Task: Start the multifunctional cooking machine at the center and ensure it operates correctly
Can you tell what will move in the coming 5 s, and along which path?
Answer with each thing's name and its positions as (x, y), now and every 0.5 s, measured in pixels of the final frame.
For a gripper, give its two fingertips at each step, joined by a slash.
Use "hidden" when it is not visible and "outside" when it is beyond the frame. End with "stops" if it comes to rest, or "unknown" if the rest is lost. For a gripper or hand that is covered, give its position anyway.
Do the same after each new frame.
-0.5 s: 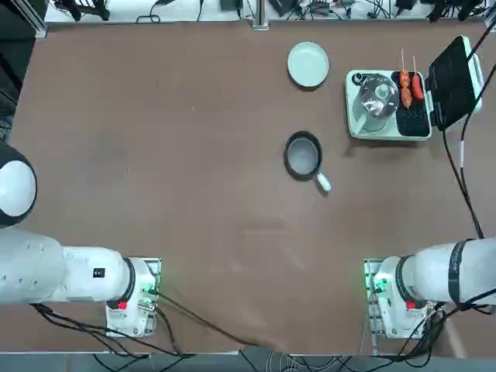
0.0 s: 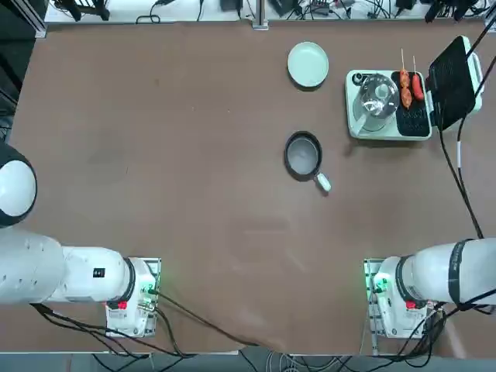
right gripper: (429, 22)/(456, 20) (401, 31)/(425, 29) (372, 40)/(393, 38) (357, 66)/(375, 63) (354, 79)/(367, 75) (354, 80)/(364, 76) stops

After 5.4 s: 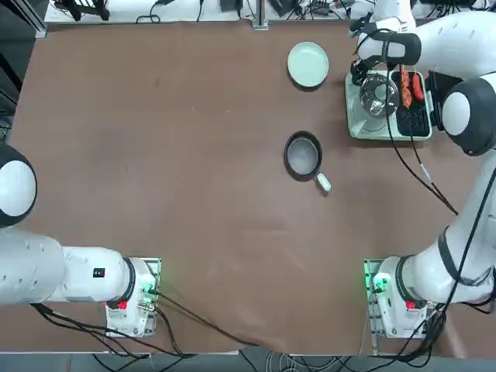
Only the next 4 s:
right gripper: (355, 81)/(360, 77) (356, 81)/(360, 76) (357, 81)/(359, 76) (359, 81)/(357, 76) (360, 82)/(357, 77) (360, 82)/(357, 77) (361, 73)/(359, 68) (366, 57)/(369, 52) (381, 27)/(401, 21)

